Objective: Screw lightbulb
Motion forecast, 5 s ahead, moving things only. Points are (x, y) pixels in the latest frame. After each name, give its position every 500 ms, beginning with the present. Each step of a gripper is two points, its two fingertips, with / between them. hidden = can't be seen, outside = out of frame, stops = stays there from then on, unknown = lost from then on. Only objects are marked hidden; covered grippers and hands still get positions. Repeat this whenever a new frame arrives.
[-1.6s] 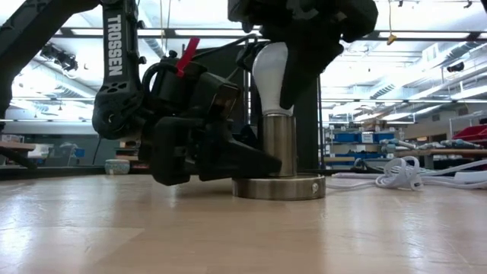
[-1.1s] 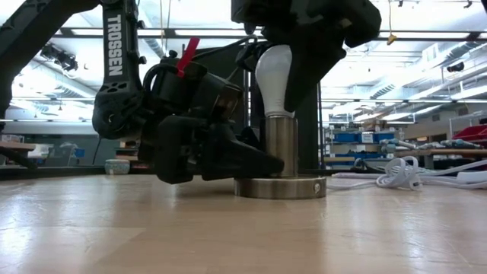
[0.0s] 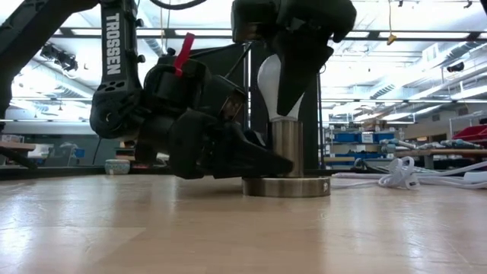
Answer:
robot's right gripper: (288, 125)/(276, 131) (281, 125)/(288, 132) (267, 124)/(294, 133) (262, 126)/(301, 136) (262, 126)/(306, 137) (251, 121)/(306, 136) (267, 114)/(318, 124) (263, 109)/(312, 120) (264, 85)/(310, 101) (268, 87)/(306, 105) (270, 91)/(296, 109)

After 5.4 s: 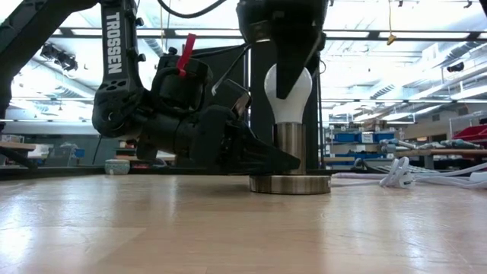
robot's right gripper: (282, 97)/(286, 109) (289, 101)/(273, 106) (296, 121)/(264, 120) (300, 122)/(260, 118) (299, 123)/(256, 117) (298, 122)/(259, 117) (297, 121)/(262, 117) (296, 117)/(266, 117) (291, 114)/(274, 119) (284, 111)/(285, 121) (272, 108)/(297, 123)

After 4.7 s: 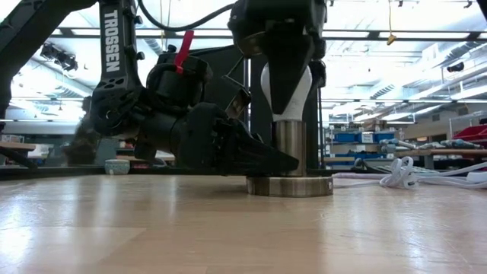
robot's right gripper: (280, 109)/(290, 122) (267, 108)/(299, 123) (259, 108)/(293, 125) (263, 93)/(301, 111) (261, 68)/(278, 89) (308, 38)/(288, 56) (330, 52)/(326, 58) (307, 117)/(321, 123) (283, 114)/(294, 119) (312, 100)/(318, 112) (280, 118)/(288, 125)

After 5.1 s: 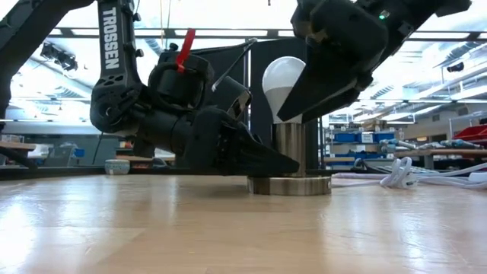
robot's left gripper: (294, 189)/(294, 191) (292, 190)/(294, 193) (293, 191)/(293, 194) (292, 190)/(293, 193) (292, 191)/(292, 194) (293, 191)/(293, 194) (292, 191)/(292, 195) (291, 192)/(292, 195) (290, 195)/(291, 198) (289, 198)/(290, 202) (289, 198)/(290, 202)
robot's right gripper: (284, 117)/(291, 125) (316, 95)/(319, 109) (288, 116)/(294, 125) (318, 111)/(320, 117) (290, 115)/(294, 121) (315, 119)/(319, 125) (284, 112)/(290, 122) (302, 96)/(306, 109) (283, 116)/(291, 122) (307, 105)/(311, 117) (285, 111)/(292, 121)

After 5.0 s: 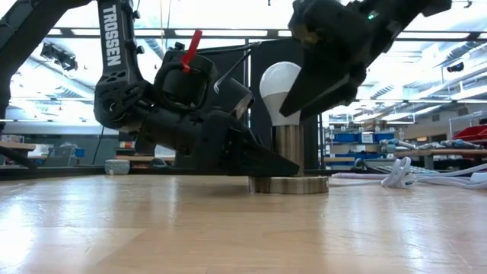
robot's right gripper: (285, 111)/(292, 121) (307, 107)/(311, 117) (293, 102)/(297, 115) (307, 102)/(314, 113) (291, 89)/(297, 105) (336, 104)/(329, 110) (316, 100)/(294, 96) (312, 88)/(286, 93) (304, 88)/(270, 96) (289, 95)/(258, 103) (286, 110)/(257, 116)

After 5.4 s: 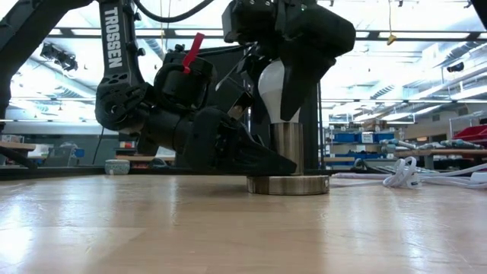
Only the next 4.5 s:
robot's right gripper: (286, 119)/(258, 124) (288, 115)/(267, 119) (284, 113)/(272, 120) (268, 108)/(284, 120) (260, 107)/(289, 122) (254, 81)/(279, 101) (290, 64)/(301, 65) (323, 42)/(338, 33) (325, 95)/(356, 95) (302, 114)/(338, 122)

